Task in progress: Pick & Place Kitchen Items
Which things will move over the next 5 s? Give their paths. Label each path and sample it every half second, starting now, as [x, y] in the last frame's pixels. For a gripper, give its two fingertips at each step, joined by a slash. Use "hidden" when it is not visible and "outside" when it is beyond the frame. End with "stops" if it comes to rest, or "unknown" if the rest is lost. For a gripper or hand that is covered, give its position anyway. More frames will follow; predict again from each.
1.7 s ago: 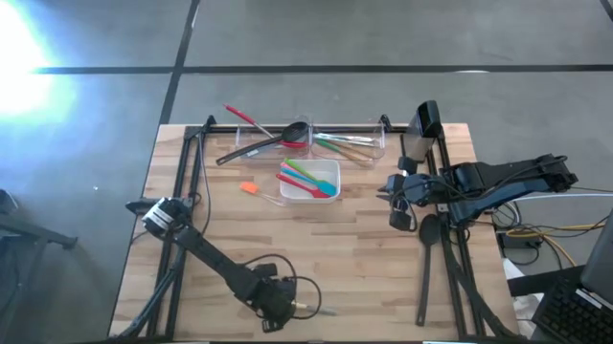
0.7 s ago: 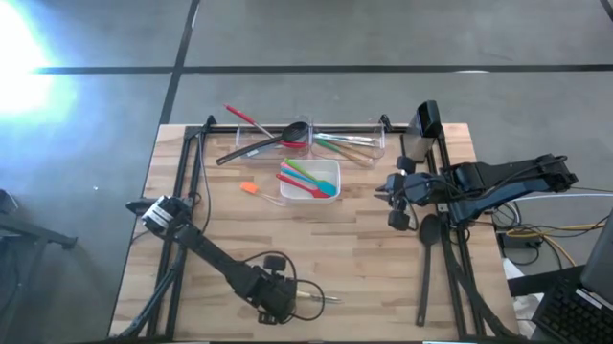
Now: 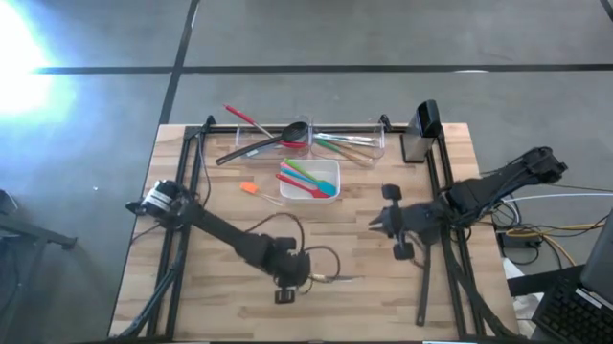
wooden-handled knife: [336, 278] [351, 261] hidden hidden hidden hidden hidden [349, 153] [342, 130] [341, 133] [341, 138]
robot's left gripper: [296, 274]/[296, 279] [317, 269]/[318, 273] [334, 240]/[335, 243] [338, 227]/[339, 230] [340, 225]/[340, 227] [339, 223]/[339, 225] [338, 218]/[337, 227] [320, 196]/[317, 211] [304, 178]/[302, 196] stops
robot's right gripper: [370, 228]/[369, 225] [364, 248]/[363, 245] [359, 237]/[358, 232] [355, 230]/[352, 219] [352, 227]/[350, 217] [351, 222]/[350, 220] [354, 208]/[354, 206] [351, 162]/[351, 161] [333, 130]/[333, 129] [326, 132]/[326, 131] [326, 141]/[327, 140]

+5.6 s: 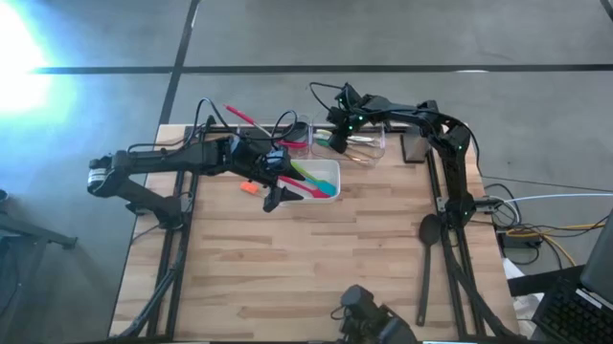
wooden-handled knife: [344, 138] [345, 148] [346, 158] stops
black serving spoon: [426, 268] [426, 268] [426, 268] [426, 268] [426, 268] [426, 268] [426, 268] [426, 268] [426, 268] [421, 267] [414, 266]
robot's left gripper: [304, 180]/[303, 198] [305, 180]/[304, 197] [305, 179]/[305, 196] [296, 185]/[297, 202] [257, 189]/[264, 204] [249, 182]/[255, 197] [249, 182]/[256, 197] [252, 179]/[258, 194] stops
robot's right gripper: [330, 140]/[330, 139] [335, 145]/[338, 139] [355, 152]/[356, 146] [406, 186]/[408, 182] [412, 183]/[415, 179] [405, 190]/[408, 185] [418, 220]/[420, 218] [429, 257]/[435, 253] [424, 261]/[434, 256] [424, 261]/[431, 258] [407, 260]/[409, 259]

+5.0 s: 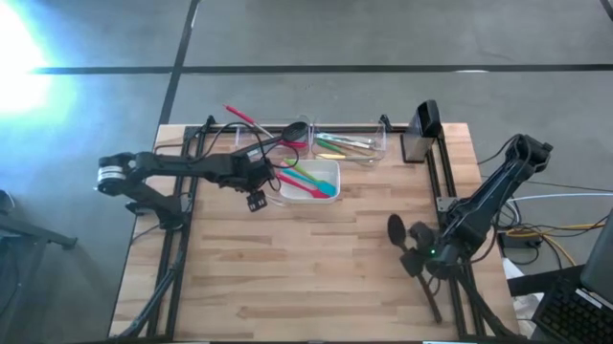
black serving spoon: [414, 266] [393, 240] [380, 210] [375, 179] [370, 162] [366, 160] [367, 161] [363, 156] [341, 145] [306, 129] [269, 112]
robot's left gripper: [254, 178]/[260, 193] [255, 175]/[262, 190] [283, 174]/[290, 188] [307, 167]/[314, 184] [323, 163]/[331, 183] [346, 159]/[355, 179] [350, 165]/[353, 169] [351, 165]/[352, 166] [327, 158]/[327, 160] [237, 119]/[237, 120] [222, 120]/[222, 121]
robot's right gripper: [407, 260]/[409, 259] [386, 238]/[388, 236] [372, 215]/[373, 212] [370, 175]/[372, 171] [359, 162]/[361, 158] [355, 161]/[357, 157] [354, 162]/[356, 158] [355, 161]/[357, 158] [371, 176]/[381, 161] [377, 180]/[386, 169] [377, 180]/[386, 168]

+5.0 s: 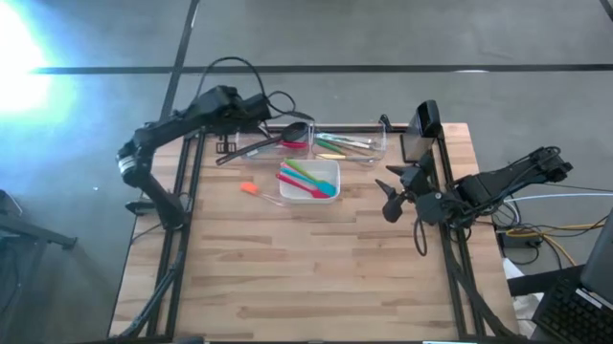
black serving spoon: [269, 112] [261, 121] [256, 130] [262, 141] stops
robot's left gripper: [222, 120]/[222, 121] [220, 125]/[220, 126] [218, 128]/[218, 129] [222, 122]/[221, 126] [222, 116]/[219, 125] [220, 109]/[221, 120] [244, 158]/[249, 167] [247, 184]/[252, 193] [253, 185]/[257, 195] [259, 187]/[261, 196] [259, 201]/[261, 210]

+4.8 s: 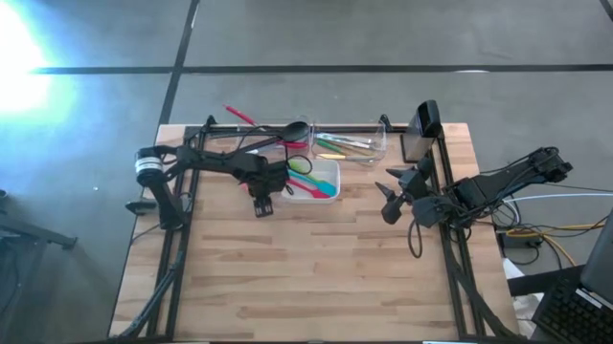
orange basting brush with clear handle: [262, 194] [258, 201] hidden [251, 226] [251, 226] [251, 226] [251, 226] [251, 226] [251, 226] hidden hidden
robot's left gripper: [262, 196]/[264, 204] [252, 216]/[254, 225] [257, 218]/[257, 229] [238, 205]/[239, 220] [240, 204]/[241, 219] [241, 208]/[242, 222] [237, 212]/[238, 227] [239, 213]/[240, 225] [240, 220]/[240, 222] [249, 218]/[249, 220] [279, 196]/[280, 198]

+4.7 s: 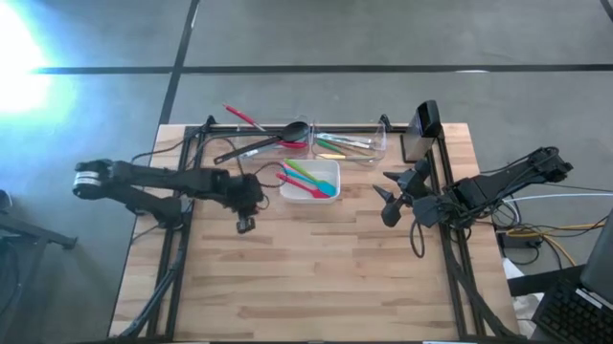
orange basting brush with clear handle: hidden hidden [321, 176] [336, 178] [352, 180] [355, 181] [354, 181] [354, 181] [352, 179] [344, 175] [329, 174]
robot's left gripper: [255, 213]/[256, 214] [293, 186]/[293, 188] [318, 181]/[319, 183] [341, 186]/[341, 188] [356, 187]/[356, 190] [358, 189]/[358, 191] [357, 185]/[356, 198] [323, 161]/[328, 179] [278, 155]/[285, 172] [259, 158]/[268, 174] [256, 158]/[264, 174]
robot's right gripper: [374, 186]/[383, 175] [373, 186]/[382, 175] [361, 186]/[369, 172] [352, 189]/[357, 175] [349, 187]/[355, 172] [351, 181]/[351, 181] [351, 181]/[351, 181] [351, 181]/[351, 181] [351, 180]/[351, 180] [345, 173]/[346, 173] [320, 174]/[320, 174]

